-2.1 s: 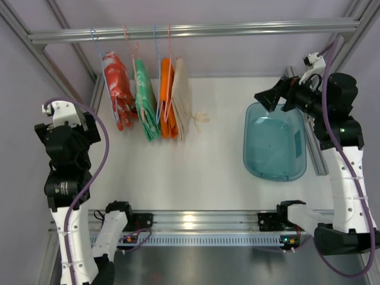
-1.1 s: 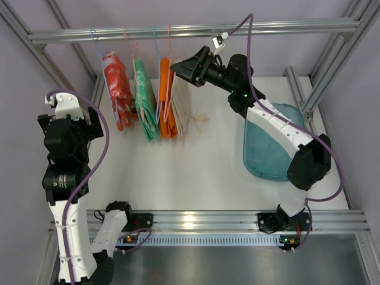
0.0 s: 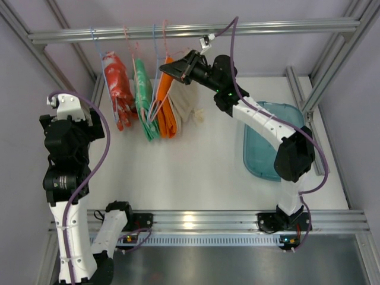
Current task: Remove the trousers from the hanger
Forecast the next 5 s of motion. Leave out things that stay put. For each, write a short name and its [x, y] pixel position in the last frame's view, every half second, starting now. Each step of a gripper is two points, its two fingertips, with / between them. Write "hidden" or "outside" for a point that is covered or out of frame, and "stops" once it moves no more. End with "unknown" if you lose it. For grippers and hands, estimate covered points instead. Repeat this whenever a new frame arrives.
beige trousers: [182, 99] [184, 96] [191, 95] [188, 91] [188, 85] [192, 77] [192, 80] [196, 93] [213, 92] [221, 93] [228, 104]
pink wire hanger: [169, 77] [171, 77] [177, 77] [175, 74] [174, 70] [175, 66] [179, 71] [190, 81] [205, 65] [217, 66] [228, 75]
orange trousers: [166, 99] [166, 99] [167, 99] [167, 99] [165, 100] [167, 101] [171, 101] [175, 106] [174, 100] [167, 100] [172, 100]
blue wire hanger: [158, 78] [158, 78] [158, 78] [157, 78] [156, 78] [156, 77] [163, 78] [168, 78] [167, 77] [160, 78] [162, 78]
robot's left gripper: [63, 124]/[93, 120] [74, 120]/[103, 117] [82, 116]/[110, 114] [92, 112]/[118, 113] [94, 112]/[119, 113] [94, 112]/[119, 113] [116, 101]/[137, 108] [144, 85]/[157, 96] [154, 83]/[168, 95] [162, 74]/[175, 89] [212, 96]/[217, 110]
robot's right gripper: [160, 67]/[160, 67] [161, 68]/[161, 68] [166, 70]/[166, 70] [165, 69]/[165, 69] [165, 67]/[165, 67] [164, 56]/[164, 56] [171, 74]/[171, 74] [187, 81]/[187, 81] [196, 55]/[196, 55] [210, 59]/[210, 59] [221, 70]/[221, 70]

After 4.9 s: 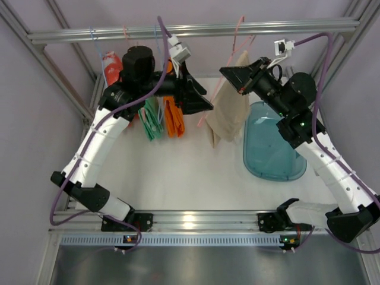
robot's left gripper: [206, 92]/[213, 107] [227, 100]/[229, 105] [231, 103]/[232, 103] [232, 102]/[232, 102] [232, 99]/[232, 99] [237, 87]/[237, 87] [238, 86]/[238, 86] [238, 88]/[238, 88] stops
robot's right gripper: [221, 69]/[221, 69] [218, 79]/[218, 79] [217, 81]/[219, 80] [240, 98]/[255, 87] [233, 127]/[248, 110] [217, 138]/[231, 117] [217, 119]/[237, 103] [227, 107]/[244, 93] [227, 116]/[237, 102] [227, 113]/[241, 97] [217, 113]/[231, 94]

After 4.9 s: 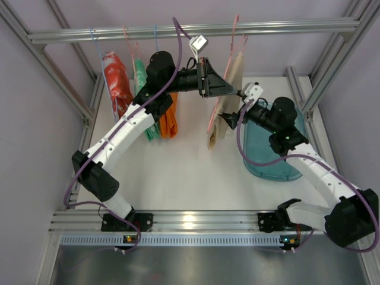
beige trousers: [226, 102] [224, 99] [227, 101] [236, 100] [241, 101] [236, 108] [231, 116] [226, 121] [238, 96] [273, 93] [287, 113]
pink wire hanger: [228, 75] [228, 74] [227, 76] [224, 76] [222, 77] [220, 77] [219, 81] [217, 90] [213, 100] [208, 106] [207, 93]
robot's left gripper: [237, 90]/[238, 90] [237, 91]/[237, 91] [234, 93]/[234, 93] [227, 93]/[227, 93] [218, 98]/[219, 98] [217, 98]/[217, 98] [216, 102]/[216, 102] [212, 112]/[213, 112] [209, 120]/[209, 120] [205, 126]/[205, 126] [204, 111]/[204, 111]
robot's right gripper: [218, 112]/[233, 93] [214, 104]/[223, 93] [228, 95]/[228, 94] [242, 87]/[242, 87] [249, 86]/[249, 86] [244, 95]/[244, 95] [240, 104]/[241, 102] [240, 108]/[240, 108] [256, 70]/[256, 70] [296, 48]/[296, 48] [309, 91]/[309, 91]

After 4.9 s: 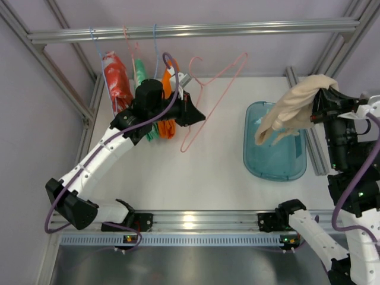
beige trousers: [293, 107] [271, 129] [267, 140] stops
pink wire hanger: [208, 95] [202, 85] [195, 85] [192, 79] [191, 77] [192, 77] [194, 77] [193, 77] [197, 74] [200, 68] [198, 66]
robot's left gripper: [205, 117]/[205, 117] [198, 103]/[198, 103] [191, 106]/[191, 106] [192, 95]/[193, 95] [193, 89]/[193, 89] [196, 90]/[196, 90] [199, 91]/[199, 91] [188, 86]/[201, 86] [175, 84]/[199, 88] [147, 64]/[175, 70] [114, 66]/[143, 68]
robot's right gripper: [317, 80]/[317, 80] [287, 110]/[287, 110] [261, 124]/[284, 121] [247, 113]/[268, 105] [209, 107]/[221, 99] [189, 106]/[199, 102] [186, 103]/[189, 101] [189, 100]/[189, 100] [191, 100]/[191, 100] [196, 90]/[196, 90] [195, 87]/[195, 87]

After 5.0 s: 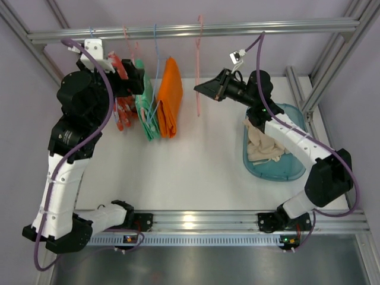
pink wire hanger: [198, 66] [199, 66] [211, 69] stops
orange trousers: [169, 98] [169, 98] [169, 98] [169, 98] [173, 99] [184, 99] [181, 101] [186, 102] [187, 90] [184, 84] [184, 92]
blue wire hanger: [159, 78] [159, 78] [159, 78] [159, 78] [164, 77] [172, 76] [175, 75] [178, 77] [177, 69] [176, 68] [171, 79]
robot's left gripper: [115, 69]/[142, 70] [133, 85]/[154, 85] [148, 72]/[164, 72] [156, 72]/[167, 71] [170, 75]/[171, 75] [178, 73]/[178, 72] [181, 71]/[181, 70] [184, 74]/[185, 72] [185, 68]/[185, 68] [181, 64]/[181, 64] [177, 78]/[177, 78]
robot's right gripper: [195, 87]/[195, 87] [196, 88]/[196, 88] [206, 90]/[206, 90] [210, 88]/[220, 92] [220, 85]/[231, 89] [222, 90]/[232, 95] [222, 91]/[232, 95] [222, 90]/[232, 95] [222, 90]/[232, 95] [222, 91]/[231, 95] [215, 95]/[228, 91]

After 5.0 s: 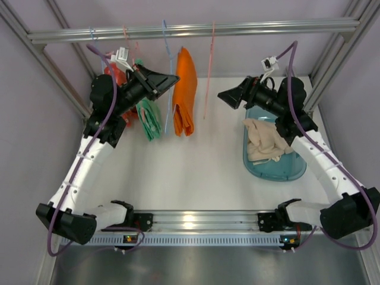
orange trousers: [185, 92] [176, 100] [175, 92] [174, 88] [175, 87] [179, 90] [180, 102] [193, 96] [237, 79] [296, 94] [302, 135]
blue wire hanger: [172, 78] [167, 84] [164, 79] [163, 77] [163, 76] [164, 79] [166, 89] [166, 98] [166, 103] [170, 101] [172, 98]
robot's left gripper: [178, 77]/[178, 77] [175, 81]/[175, 81] [171, 76]/[171, 76] [170, 74]/[170, 73] [170, 74]/[170, 74] [169, 75]/[169, 75] [167, 88]/[168, 88] [168, 103]/[168, 103] [169, 105]/[169, 105] [174, 106]/[174, 106] [177, 100]/[177, 100]
robot's right gripper: [218, 94]/[230, 92] [185, 108]/[202, 91] [168, 112]/[185, 99] [172, 106]/[187, 97] [173, 102]/[186, 95] [181, 94]/[182, 94] [182, 86]/[183, 86] [193, 79]/[193, 79] [240, 51]/[241, 50] [328, 52]/[330, 51] [332, 112]/[333, 112]

